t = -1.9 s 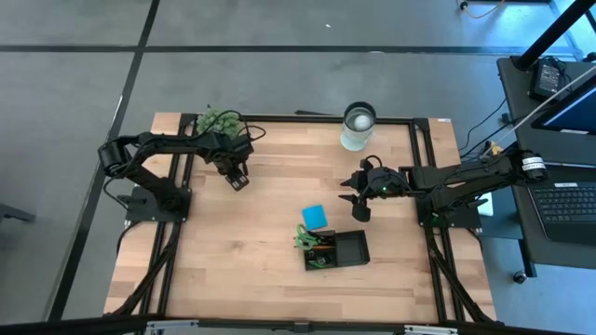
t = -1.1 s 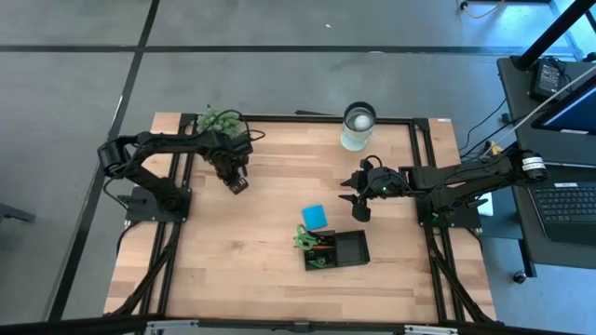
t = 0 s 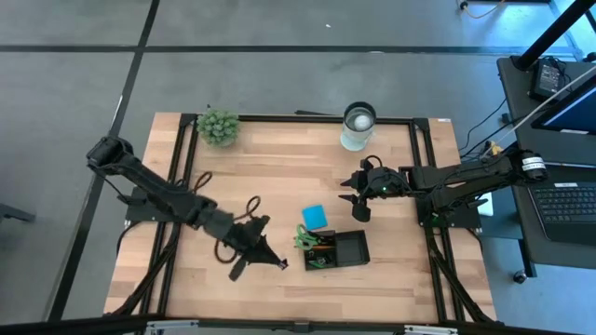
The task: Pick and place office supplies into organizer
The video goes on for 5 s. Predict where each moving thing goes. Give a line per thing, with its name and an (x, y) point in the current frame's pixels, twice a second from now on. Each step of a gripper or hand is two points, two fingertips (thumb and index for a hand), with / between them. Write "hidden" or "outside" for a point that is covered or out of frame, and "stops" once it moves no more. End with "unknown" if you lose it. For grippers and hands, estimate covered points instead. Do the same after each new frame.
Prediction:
small black binder clip: (283, 264) (290, 267) (300, 264) (310, 262) (315, 264) (317, 261) stops
robot's left gripper: (280, 262)/(280, 262) (285, 266)/(285, 266) (300, 274)/(300, 275) (311, 264)/(311, 264) (309, 265)/(309, 265) (311, 263)/(311, 263) (310, 263)/(311, 265) (310, 260)/(311, 267) (304, 254)/(305, 263) (286, 234)/(289, 242) (287, 208)/(288, 216)

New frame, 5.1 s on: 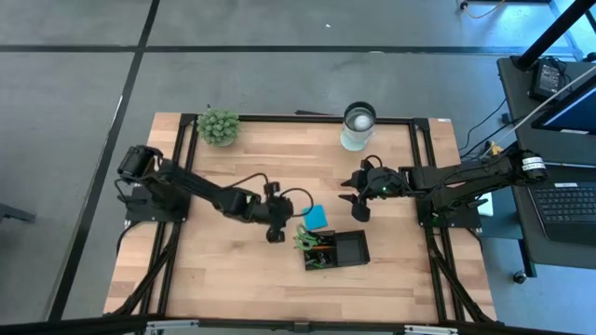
blue sticky note pad: (315, 217) (315, 217) (315, 217) (316, 210) (314, 187) stops
robot's left gripper: (290, 207)/(291, 215) (300, 201)/(298, 207) (312, 212)/(310, 216) (311, 210)/(310, 210) (309, 189)/(309, 189) (310, 184)/(310, 185) (312, 174)/(312, 177) (301, 164)/(302, 168) (300, 168)/(301, 172) (305, 171)/(306, 175) (308, 173)/(309, 176)
robot's right gripper: (339, 196)/(341, 186) (339, 195)/(341, 184) (340, 184)/(343, 174) (340, 184)/(343, 174) (340, 184)/(343, 174) (343, 186)/(345, 175) (334, 191)/(334, 180) (326, 195)/(325, 184) (323, 193)/(322, 183) stops

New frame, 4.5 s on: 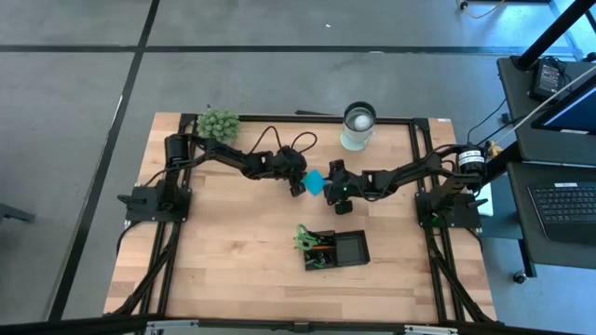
blue sticky note pad: (315, 182) (315, 183) (315, 183) (315, 184) (314, 185) (322, 181) (344, 188) (349, 224) (351, 246) stops
robot's left gripper: (305, 171)/(306, 175) (308, 173)/(309, 176) (307, 173)/(308, 176) (307, 173)/(308, 176) (307, 172)/(308, 176) (302, 170)/(304, 173) (305, 188)/(306, 191) (300, 201)/(301, 204) stops
robot's right gripper: (325, 190)/(323, 180) (322, 192)/(320, 182) (317, 188)/(316, 178) (317, 187)/(316, 179) (316, 188)/(316, 187) (323, 182)/(323, 181) (348, 186)/(348, 186) (355, 220)/(355, 220) (358, 246)/(358, 246) (356, 246)/(356, 246) (353, 243)/(353, 243)

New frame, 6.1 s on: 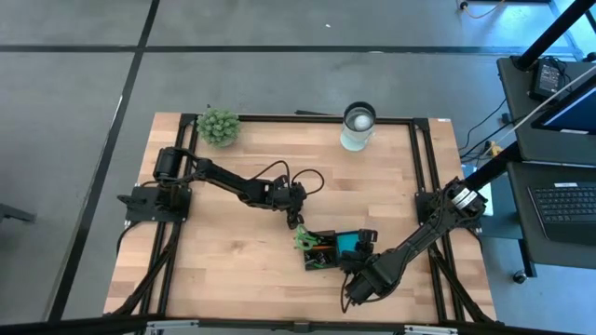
robot's left gripper: (300, 203)/(302, 206) (294, 200)/(296, 204) (297, 181)/(299, 185) (281, 163)/(283, 168) (250, 157)/(252, 161) (234, 160)/(236, 164) (224, 159)/(226, 162) (229, 166)/(230, 169) stops
robot's right gripper: (355, 258)/(356, 249) (358, 253)/(360, 244) (345, 225)/(347, 214) (359, 201)/(360, 191) (376, 185)/(378, 176) (384, 177)/(385, 169) (389, 167)/(392, 160) (389, 164)/(393, 157) (380, 170)/(383, 164) stops

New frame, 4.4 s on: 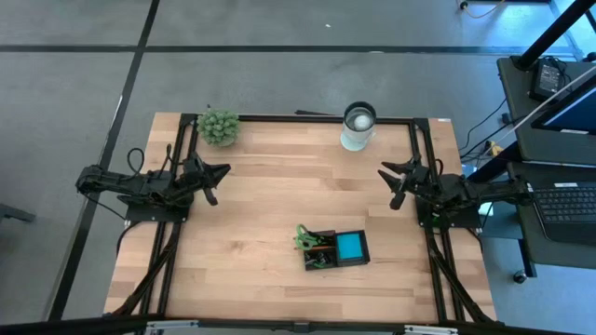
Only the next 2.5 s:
human hand: outside outside outside outside (559, 292)/(567, 280) (534, 258)/(547, 240)

